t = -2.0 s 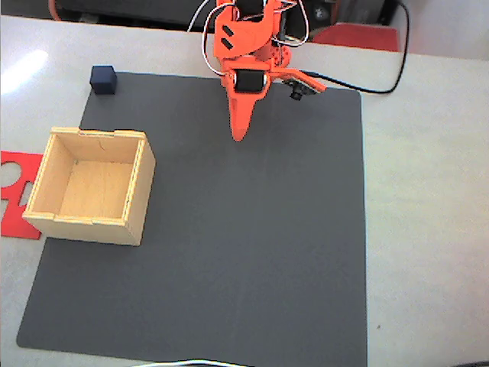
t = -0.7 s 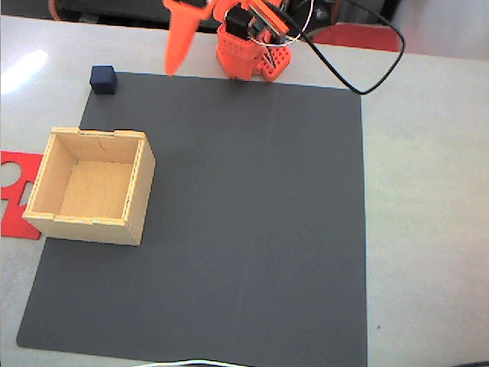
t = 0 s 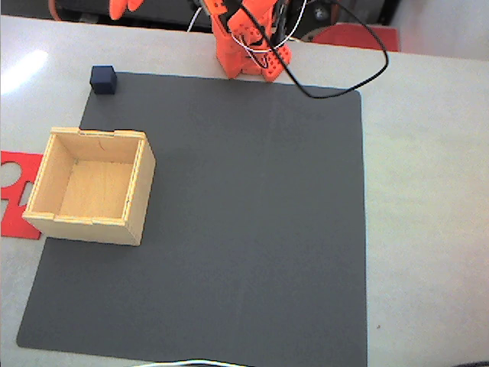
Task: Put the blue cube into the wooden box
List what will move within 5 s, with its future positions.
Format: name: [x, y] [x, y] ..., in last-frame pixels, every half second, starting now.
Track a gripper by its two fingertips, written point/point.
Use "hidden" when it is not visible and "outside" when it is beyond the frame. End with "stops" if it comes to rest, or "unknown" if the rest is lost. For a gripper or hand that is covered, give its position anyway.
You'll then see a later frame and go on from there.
dark blue cube: [103, 80] [103, 80] [103, 80] [103, 80] [103, 80] [103, 80] [107, 80] [119, 79] stops
gripper: [131, 15]/[119, 21] [120, 18]/[104, 22] [108, 44]/[91, 51] [106, 55]/[85, 67] [107, 57]/[81, 74] [113, 68]/[86, 89] [112, 72]/[96, 84] [111, 72]/[96, 83] [119, 70]/[100, 93] [122, 70]/[116, 98] [125, 78]/[122, 93]

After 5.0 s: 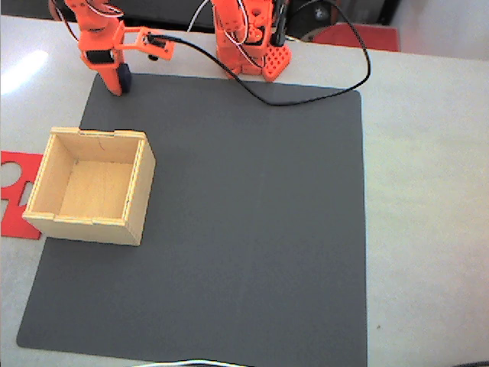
dark blue cube: [118, 79] [97, 63] [34, 34] [31, 95] [50, 160] [69, 197] [72, 201] stops
gripper: [125, 78]/[122, 93] [103, 65]/[98, 76] [35, 38]/[24, 44] [33, 102]/[21, 109] [48, 164]/[37, 174] [79, 191]/[66, 208] [78, 181]/[76, 184] [99, 30]/[99, 30] outside [233, 14]/[233, 14] [247, 99]/[247, 99]

